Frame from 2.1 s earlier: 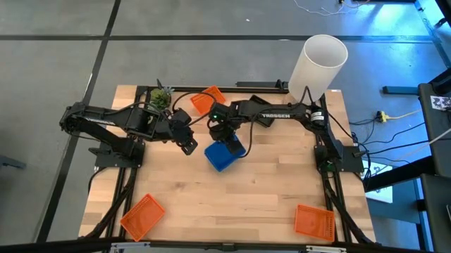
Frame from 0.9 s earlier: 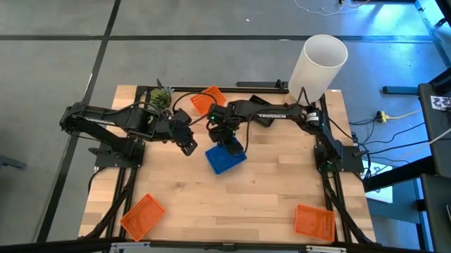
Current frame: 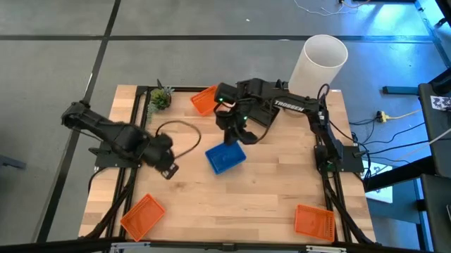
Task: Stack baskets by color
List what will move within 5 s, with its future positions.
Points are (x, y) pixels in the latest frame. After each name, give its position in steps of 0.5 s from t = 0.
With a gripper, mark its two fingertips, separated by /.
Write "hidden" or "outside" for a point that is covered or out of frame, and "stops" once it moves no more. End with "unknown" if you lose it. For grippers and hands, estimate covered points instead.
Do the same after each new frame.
orange basket: (142, 217) (142, 217) (142, 217) (142, 218) (142, 218) (147, 216) (151, 221) (163, 205) (182, 170) (195, 123) (205, 99)
robot's left gripper: (165, 162)/(168, 165) (153, 184)/(154, 188) (150, 187)/(150, 191) (155, 198)/(154, 202) (155, 200)/(153, 203) (155, 195)/(154, 198) (156, 198)/(155, 200) (159, 197)/(159, 197) (172, 170)/(172, 170) (183, 119)/(183, 119) (199, 101)/(199, 101)
robot's right gripper: (228, 148)/(226, 145) (233, 147)/(230, 144) (238, 145)/(235, 142) (239, 145)/(236, 143) (239, 145)/(236, 143) (239, 142)/(236, 140) (238, 141)/(235, 139) (244, 131)/(242, 128) (249, 110)/(248, 107) (260, 79)/(262, 75) (265, 69)/(267, 65)

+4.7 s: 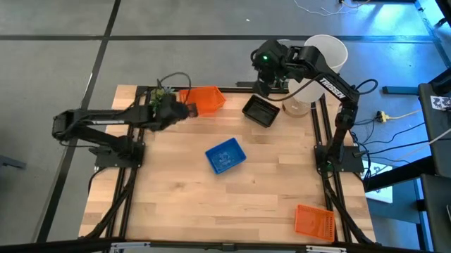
orange basket: (199, 100) (209, 98) (207, 98) (202, 111) (197, 127) (195, 134) stops
orange basket: (208, 100) (208, 100) (208, 100) (203, 113) (197, 129) (195, 135) stops
robot's left gripper: (187, 106)/(187, 106) (200, 104)/(200, 104) (196, 102)/(196, 102) (196, 111)/(196, 111) (189, 127)/(189, 127) (181, 133)/(181, 133) (180, 134)/(183, 135) (180, 128)/(183, 129) stops
robot's right gripper: (262, 73)/(264, 70) (265, 69)/(267, 65) (264, 70)/(266, 66) (264, 70)/(266, 66) (264, 70)/(266, 66) (264, 70)/(266, 67) (262, 73)/(263, 70) (278, 106)/(278, 102) (309, 158)/(309, 155) (311, 180)/(312, 180) (307, 186)/(307, 184)

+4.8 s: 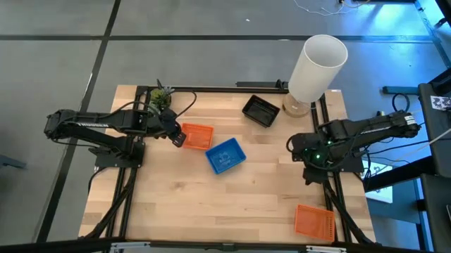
orange basket: (196, 136) (196, 136) (196, 136) (196, 136) (196, 136) (196, 136) (196, 136) (196, 136) (196, 136) (197, 136) (215, 132)
orange basket: (196, 137) (196, 137) (196, 137) (196, 137) (196, 137) (196, 137) (196, 137) (196, 137) (196, 137) (197, 137) (215, 133)
orange basket: (314, 223) (314, 223) (314, 223) (314, 223) (312, 221) (309, 220) (304, 212) (283, 172) (239, 126) (237, 118) (233, 117)
robot's left gripper: (180, 128)/(182, 130) (180, 128)/(182, 130) (180, 128)/(182, 130) (180, 128)/(182, 130) (180, 128)/(182, 130) (180, 129)/(182, 130) (180, 129)/(182, 131) (179, 131)/(181, 133) (175, 131)/(178, 133) (177, 135)/(180, 136) (197, 136)/(200, 138)
robot's right gripper: (307, 185)/(307, 184) (307, 190)/(307, 187) (309, 202)/(307, 199) (306, 207)/(306, 204) (304, 208)/(304, 204) (293, 209)/(293, 207) (291, 206)/(291, 206) (272, 158)/(272, 158) (230, 105)/(230, 105) (230, 102)/(230, 102) (229, 100)/(229, 100)

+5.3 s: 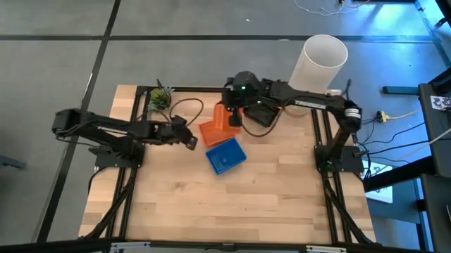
orange basket: (227, 118) (226, 122) (223, 126) (220, 130) stops
robot's left gripper: (191, 133)/(194, 135) (183, 127)/(185, 129) (182, 127)/(184, 129) (181, 128)/(184, 129) (181, 128)/(183, 129) (182, 131)/(184, 132) (182, 139)/(183, 140) (174, 132)/(174, 132) (163, 126)/(163, 126) (158, 123)/(158, 123) (165, 126)/(165, 126)
robot's right gripper: (217, 105)/(217, 105) (212, 116)/(212, 116) (212, 119)/(212, 116) (208, 119)/(207, 114) (211, 121)/(210, 117) (217, 110)/(217, 109) (234, 116)/(234, 116) (277, 131)/(277, 131) (293, 132)/(293, 132) (316, 126)/(316, 126) (314, 126)/(314, 126)

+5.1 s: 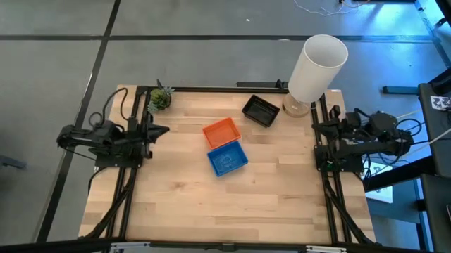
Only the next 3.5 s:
robot's left gripper: (169, 128)/(169, 128) (175, 133)/(175, 133) stops
robot's right gripper: (312, 127)/(312, 127) (293, 140)/(293, 140) (283, 148)/(283, 148) stops

